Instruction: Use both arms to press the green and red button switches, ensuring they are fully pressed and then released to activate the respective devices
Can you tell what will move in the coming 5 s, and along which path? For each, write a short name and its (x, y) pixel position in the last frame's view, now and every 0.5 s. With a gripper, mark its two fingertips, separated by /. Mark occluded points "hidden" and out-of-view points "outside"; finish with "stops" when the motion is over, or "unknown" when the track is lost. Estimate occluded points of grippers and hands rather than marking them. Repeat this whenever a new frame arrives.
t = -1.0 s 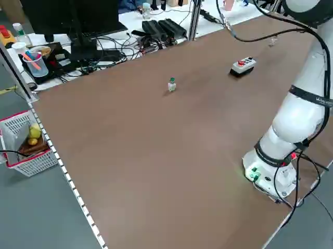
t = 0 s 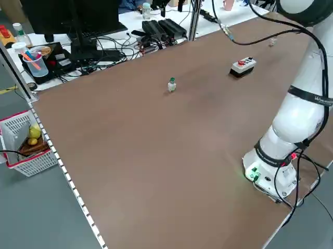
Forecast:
black robot gripper: (163, 16)/(180, 12) (166, 29)/(177, 26) (169, 42)/(173, 41) (170, 52)/(173, 51) (171, 62)/(174, 61) (172, 72)/(175, 71) (172, 76)/(174, 76) (171, 78)/(174, 77) (171, 79)/(173, 79) stops

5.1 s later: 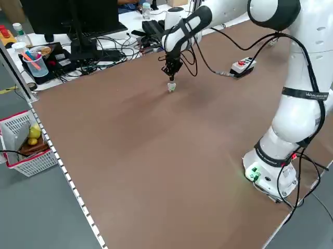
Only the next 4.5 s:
black robot gripper: (171, 81)/(173, 80) (171, 81)/(173, 80) (171, 80)/(173, 80) (171, 77)/(174, 76) (171, 67)/(174, 66) (170, 48)/(174, 47) (169, 32)/(177, 30) (168, 18)/(182, 15) (168, 9)/(185, 4) (170, 7)/(187, 2)

